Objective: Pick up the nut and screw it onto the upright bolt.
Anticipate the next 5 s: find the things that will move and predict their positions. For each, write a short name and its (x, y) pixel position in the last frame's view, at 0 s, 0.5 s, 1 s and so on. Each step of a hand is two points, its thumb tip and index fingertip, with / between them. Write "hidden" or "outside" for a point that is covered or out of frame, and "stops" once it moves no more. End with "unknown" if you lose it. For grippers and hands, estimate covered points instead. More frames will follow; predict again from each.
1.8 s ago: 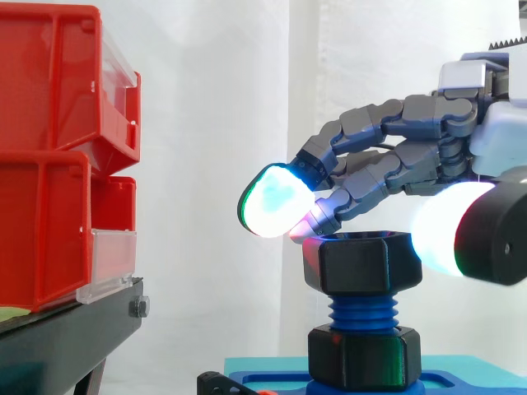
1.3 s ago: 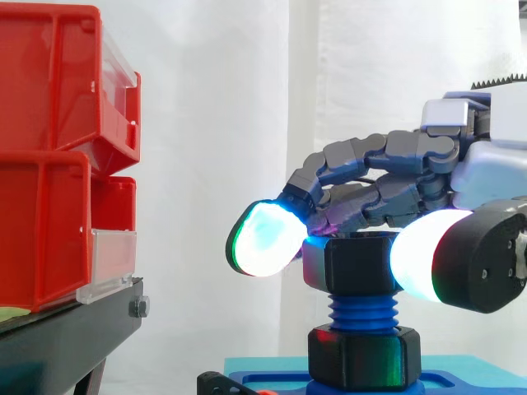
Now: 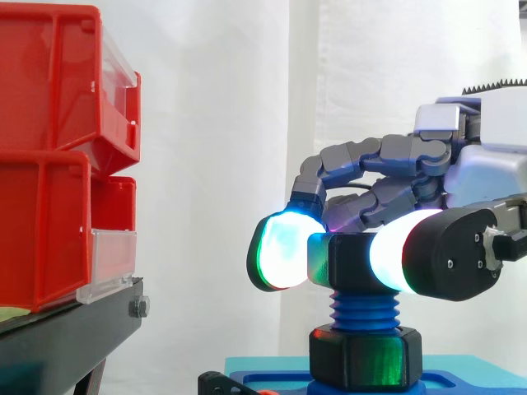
robot hand with glowing fingertips: (371, 259)/(271, 286) (375, 255)/(281, 290) (385, 249)/(291, 306) (380, 223)/(309, 318) (375, 203)/(333, 328) (384, 145)/(382, 284) (399, 133)/(337, 229) (388, 141)/(289, 191) (379, 147)/(255, 168) (401, 145)/(255, 185) (396, 221)/(248, 244)

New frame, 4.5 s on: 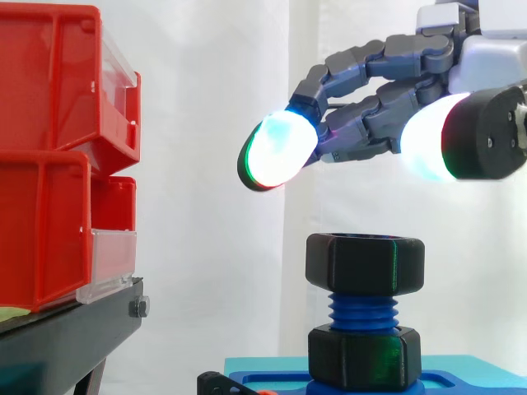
robot hand with glowing fingertips: (401, 145)/(255, 185) (396, 221)/(248, 244) (403, 233)/(270, 272) (409, 245)/(293, 300) (417, 256)/(322, 322) (429, 244)/(365, 315) (419, 153)/(343, 269) (381, 71)/(279, 195) (355, 61)/(262, 195) (350, 88)/(286, 221) (354, 82)/(286, 226)

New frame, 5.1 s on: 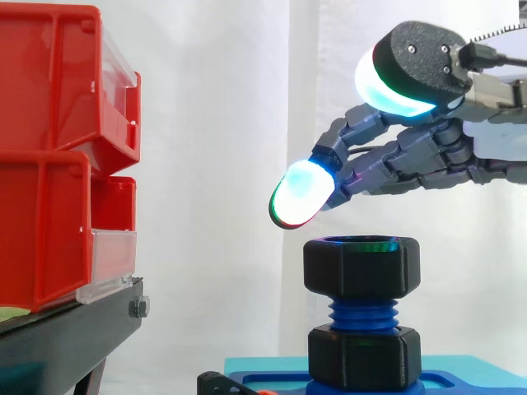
robot hand with glowing fingertips: (356, 77)/(282, 224) (361, 127)/(277, 269) (376, 170)/(307, 294) (390, 213)/(338, 320) (403, 222)/(391, 329) (385, 128)/(355, 266) (357, 106)/(265, 196) (360, 111)/(254, 205) (370, 118)/(263, 232) (380, 125)/(273, 259) (384, 139)/(278, 266)

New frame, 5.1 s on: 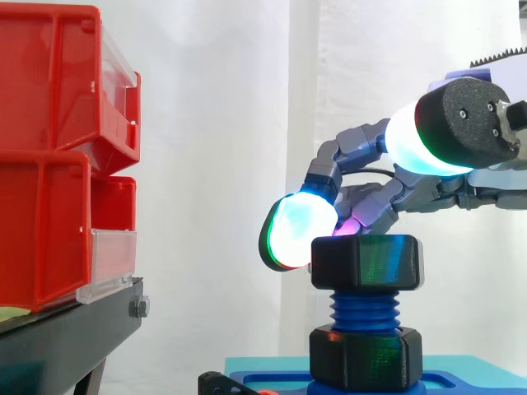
black hex nut: (367, 263) (369, 266) (365, 267) (366, 270) stops
robot hand with glowing fingertips: (385, 141)/(279, 267) (385, 153)/(295, 276) (383, 171)/(331, 299) (382, 165)/(354, 290) (369, 129)/(352, 259) (357, 84)/(321, 218) (347, 26)/(248, 161) (363, 50)/(225, 164) (371, 126)/(221, 222) (376, 159)/(234, 258) (376, 168)/(252, 283)

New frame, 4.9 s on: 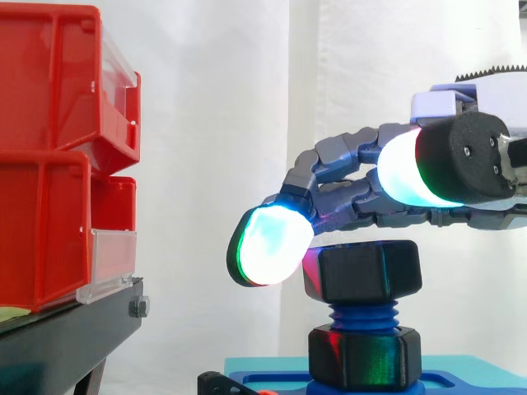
robot hand with glowing fingertips: (377, 169)/(249, 282) (373, 165)/(262, 283) (370, 161)/(273, 283) (368, 157)/(286, 280) (365, 151)/(300, 278) (368, 178)/(335, 303) (372, 188)/(365, 303) (359, 148)/(323, 256) (341, 92)/(257, 196) (345, 78)/(222, 192) (374, 116)/(228, 242)

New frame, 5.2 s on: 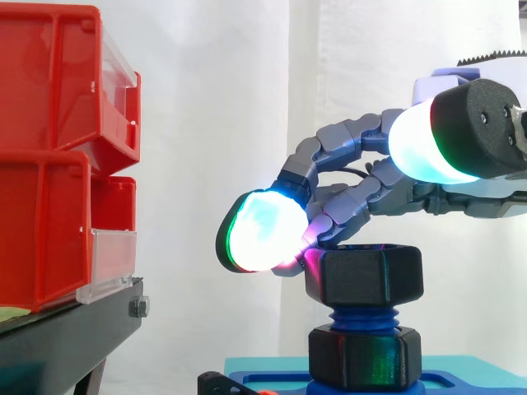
robot hand with glowing fingertips: (389, 141)/(236, 267) (388, 153)/(245, 277) (386, 162)/(255, 284) (379, 155)/(264, 278) (374, 150)/(287, 279) (396, 149)/(345, 267) (419, 147)/(403, 256) (411, 65)/(353, 192) (377, 53)/(258, 176) (362, 126)/(215, 234) (375, 179)/(241, 283)

